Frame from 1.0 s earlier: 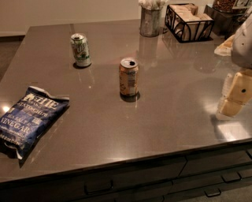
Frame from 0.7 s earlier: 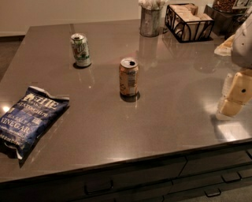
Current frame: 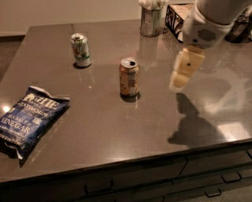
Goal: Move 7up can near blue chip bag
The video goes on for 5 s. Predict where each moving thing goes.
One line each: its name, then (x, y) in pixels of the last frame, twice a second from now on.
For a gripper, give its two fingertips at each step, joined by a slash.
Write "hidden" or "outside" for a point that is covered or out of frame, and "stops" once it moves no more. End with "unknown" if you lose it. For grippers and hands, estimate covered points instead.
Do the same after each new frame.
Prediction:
green and silver 7up can: (81, 50) (81, 50) (81, 50) (81, 50) (81, 50) (81, 50) (81, 50) (81, 50) (81, 50) (77, 51) (70, 56)
robot gripper: (174, 89)/(180, 38) (145, 79)/(154, 35) (115, 69)/(129, 32) (92, 62)/(110, 31) (82, 63)/(102, 33) (76, 59)/(97, 31) (73, 56)/(94, 30) (71, 54)/(89, 33) (74, 53)/(83, 43) (71, 54)/(80, 44) (65, 60)/(73, 49)

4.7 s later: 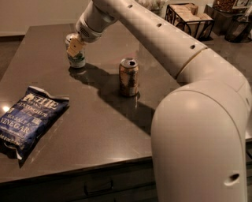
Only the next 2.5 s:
green and silver 7up can: (76, 51) (67, 59) (58, 67) (52, 74) stops
robot gripper: (70, 55)/(79, 44) (62, 63)/(70, 52) (54, 72)/(62, 59) (48, 79)/(56, 65) (48, 80)/(56, 67) (49, 81)/(56, 68)

